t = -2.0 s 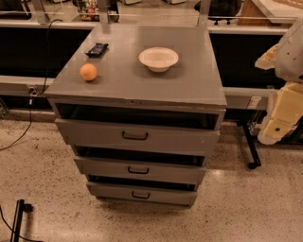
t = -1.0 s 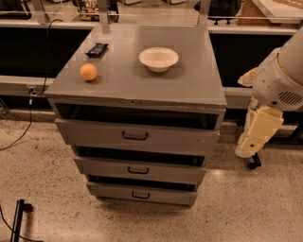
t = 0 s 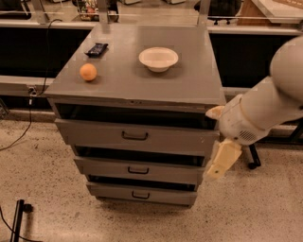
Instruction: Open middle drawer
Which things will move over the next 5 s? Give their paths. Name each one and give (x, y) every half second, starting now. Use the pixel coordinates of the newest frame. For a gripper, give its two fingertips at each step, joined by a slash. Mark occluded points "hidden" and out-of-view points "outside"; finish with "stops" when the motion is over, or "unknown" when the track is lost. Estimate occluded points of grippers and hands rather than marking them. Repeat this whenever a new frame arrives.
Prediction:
robot gripper: (206, 114)/(206, 178) (192, 128)/(189, 192) (183, 136)/(181, 198) (173, 147)/(172, 207) (166, 150)/(167, 209) (161, 155)/(164, 212) (159, 164)/(165, 217) (160, 164)/(165, 215) (161, 162)/(165, 209) (163, 157)/(166, 202) (164, 157)/(166, 196)

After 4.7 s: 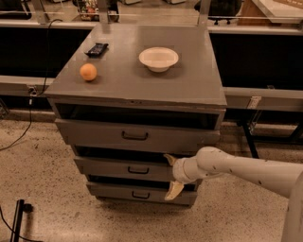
gray drawer with black handle: (140, 165) (139, 166) (139, 166) (139, 168) (138, 172) (138, 176) (137, 178) stops
robot gripper: (164, 155)/(166, 199) (164, 158)/(165, 195) (165, 162)/(165, 190) (162, 167)/(162, 192) (152, 177)/(154, 203) (142, 187)/(146, 215) (140, 184)/(147, 223) (141, 177)/(150, 227) (144, 179)/(151, 221) (148, 183)/(152, 214) (149, 189)/(151, 209)

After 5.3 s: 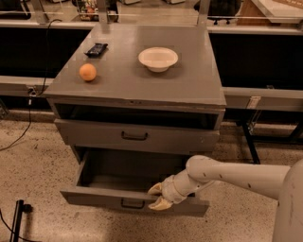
gray drawer with black handle: (136, 182) (136, 187) (135, 188) (135, 188) (135, 188) (135, 188) (135, 188) (135, 188) (135, 188) (135, 190) (135, 193)
robot gripper: (149, 193)/(150, 207) (145, 202)/(147, 214) (143, 198)/(148, 222) (140, 187)/(150, 232) (142, 183)/(150, 224) (146, 183)/(149, 207) (151, 188)/(152, 191) (153, 192)/(154, 195) (152, 198)/(153, 200) (146, 204)/(148, 206) (144, 207)/(145, 210)

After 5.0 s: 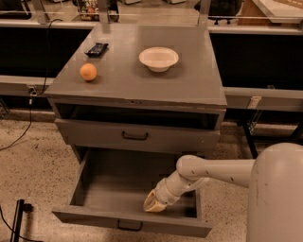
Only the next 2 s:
robot gripper: (144, 207)/(145, 210) (140, 208)/(141, 211) (140, 202)/(141, 205) (143, 201)/(144, 204) (143, 199)/(144, 202)

